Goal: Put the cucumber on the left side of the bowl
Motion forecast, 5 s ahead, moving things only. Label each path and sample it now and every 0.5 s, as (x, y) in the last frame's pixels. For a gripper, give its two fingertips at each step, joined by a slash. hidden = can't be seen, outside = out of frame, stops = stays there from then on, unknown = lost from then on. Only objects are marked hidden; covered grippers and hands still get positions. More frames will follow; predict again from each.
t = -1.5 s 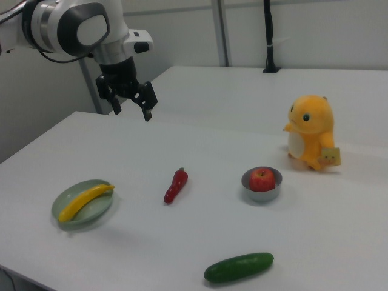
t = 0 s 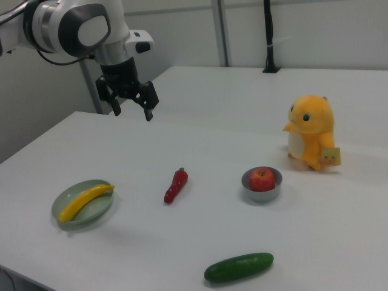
gripper: (149, 119)/(120, 115) (155, 121)/(123, 120) (158, 122)/(126, 122) (159, 124)/(126, 124) (159, 129)/(127, 129) (157, 135)/(125, 135) (191, 157)/(159, 154) (220, 218)/(190, 203) (240, 265)/(215, 244) (246, 272)/(222, 251) (243, 276)/(227, 261)

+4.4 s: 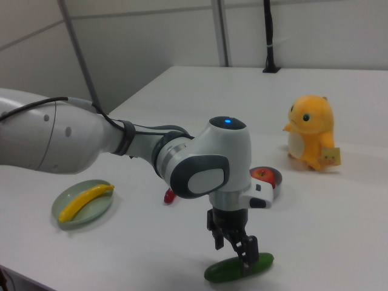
green cucumber: (239, 268) (237, 266) (233, 254) (219, 197) (220, 187) (221, 181) (224, 186) (228, 190) (230, 192) stops
gripper: (245, 272)/(222, 250) (244, 276)/(225, 259) (241, 269)/(229, 259) (227, 209)/(215, 202) (214, 180)/(202, 177) (231, 184)/(217, 183) (237, 189)/(223, 189) (242, 186)/(217, 186) (241, 166)/(213, 166) (213, 137)/(185, 132) (167, 111)/(142, 101)

